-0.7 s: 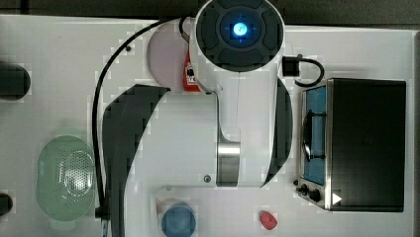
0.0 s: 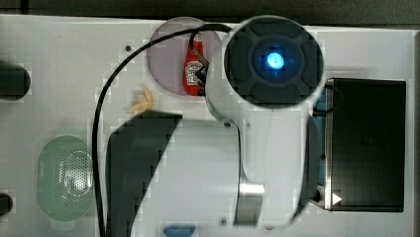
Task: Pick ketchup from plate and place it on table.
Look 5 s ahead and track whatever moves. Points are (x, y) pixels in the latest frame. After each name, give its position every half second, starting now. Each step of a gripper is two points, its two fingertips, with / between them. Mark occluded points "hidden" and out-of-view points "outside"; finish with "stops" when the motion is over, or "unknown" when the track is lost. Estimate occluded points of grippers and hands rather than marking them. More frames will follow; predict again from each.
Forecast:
red ketchup bottle: (194, 67) hidden hidden hidden hidden hidden hidden hidden hidden (238, 71) (231, 114)
gripper: (244, 120)/(211, 87) (222, 101)/(194, 82) (215, 88)/(186, 81) (216, 75)/(189, 72) (210, 68)/(184, 67) (205, 68)/(185, 67) (205, 60)/(187, 60) (207, 69)/(187, 68) (232, 54)/(207, 51) (256, 99)/(231, 94) (241, 137)/(222, 133)

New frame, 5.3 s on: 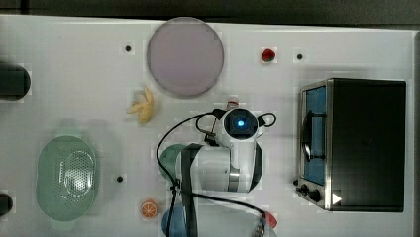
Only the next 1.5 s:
gripper: (237, 149)/(218, 144) (240, 136)/(214, 128) (247, 103)/(218, 87) (243, 78)/(211, 52)

